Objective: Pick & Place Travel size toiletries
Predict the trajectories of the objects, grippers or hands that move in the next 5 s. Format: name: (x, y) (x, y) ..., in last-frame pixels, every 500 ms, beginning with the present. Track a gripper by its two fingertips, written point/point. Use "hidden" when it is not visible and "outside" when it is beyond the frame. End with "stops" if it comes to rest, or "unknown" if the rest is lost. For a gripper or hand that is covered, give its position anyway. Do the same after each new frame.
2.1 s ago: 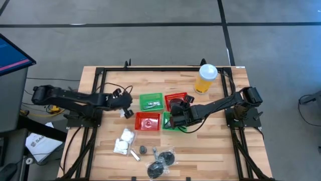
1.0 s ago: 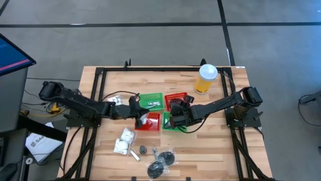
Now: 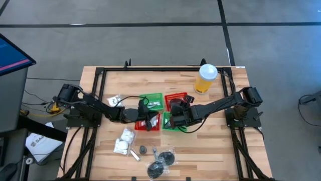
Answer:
robot's left gripper: (159, 112)/(159, 112) (159, 112)/(160, 112) (159, 109)/(160, 112) (142, 97)/(144, 100) (129, 92)/(132, 93) (125, 90)/(127, 91) (120, 89)/(124, 91) (117, 93)/(121, 94) (119, 95)/(120, 95) (120, 95)/(120, 95) (124, 93)/(124, 93)

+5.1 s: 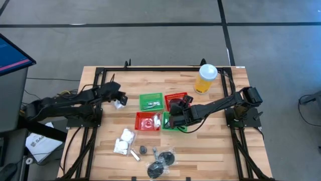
white toiletry packet: (118, 103) (130, 109) (139, 115) (145, 118) (150, 120) (153, 121) (154, 121) (154, 120) stops
robot's left gripper: (125, 93)/(125, 93) (137, 99)/(137, 99) (146, 107)/(146, 107) (152, 112)/(152, 112) (154, 112)/(154, 112) (158, 114)/(158, 114) (157, 113)/(158, 115) (156, 109)/(156, 112) (145, 116)/(145, 118) (136, 127)/(136, 129) (132, 130)/(132, 132)

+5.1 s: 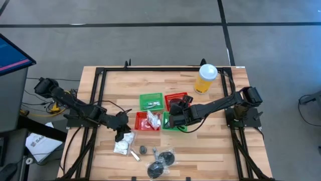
bag of white cotton pads: (128, 136) (128, 136) (128, 137) (128, 137) (128, 138) (131, 135) (136, 126) (140, 121) (144, 118) (149, 119) (149, 120)
robot's left gripper: (131, 130)/(131, 132) (130, 129)/(130, 131) (131, 130)/(131, 132) (130, 133)/(130, 134) (131, 134)/(131, 134) (132, 134)/(132, 134) (136, 123)/(136, 123) (140, 117)/(140, 117) (144, 116)/(144, 116) (150, 116)/(150, 116) (150, 116)/(150, 116)

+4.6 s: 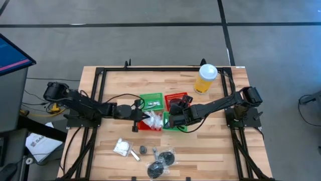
robot's left gripper: (150, 117)/(150, 117) (150, 115)/(150, 116) (150, 111)/(150, 115) (145, 110)/(146, 114) (139, 127)/(138, 131) (133, 135)/(132, 139) (132, 139)/(132, 142) (131, 141)/(130, 144) (130, 142)/(129, 145) (128, 145)/(128, 145) (130, 143)/(130, 143)

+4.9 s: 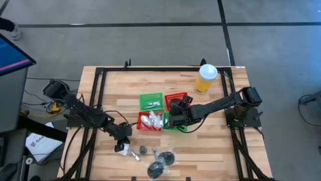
bag of white cotton pads: (124, 148) (130, 139) (137, 128) (143, 123) stops
robot's left gripper: (129, 144)/(129, 144) (134, 135)/(134, 135) (137, 125)/(137, 125) (142, 119)/(142, 119) (147, 121)/(147, 121) (149, 122)/(149, 122) (149, 123)/(149, 123) (149, 121)/(149, 123) (149, 119)/(148, 126) (146, 133)/(143, 141) (142, 139)/(139, 149)

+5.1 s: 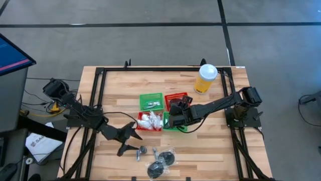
small dark gray oval case: (143, 150) (143, 150) (143, 150) (143, 150) (143, 150) (143, 150) (143, 150) (144, 145) (146, 134) (147, 125) (148, 120)
robot's left gripper: (142, 140)/(139, 149) (144, 142)/(141, 152) (143, 144)/(140, 154) (145, 146)/(142, 155) (146, 147)/(144, 157) (149, 149)/(146, 158) (149, 149)/(147, 156) (150, 146)/(148, 153) (153, 131)/(152, 139) (155, 123)/(155, 131) (155, 116)/(155, 124)
robot's right gripper: (176, 108)/(177, 105) (176, 108)/(177, 105) (176, 108)/(177, 105) (175, 109)/(177, 105) (175, 109)/(177, 105) (175, 109)/(177, 105) (175, 109)/(177, 105) (175, 109)/(176, 106) (167, 114)/(168, 110) (160, 126)/(160, 122) (157, 129)/(158, 125)

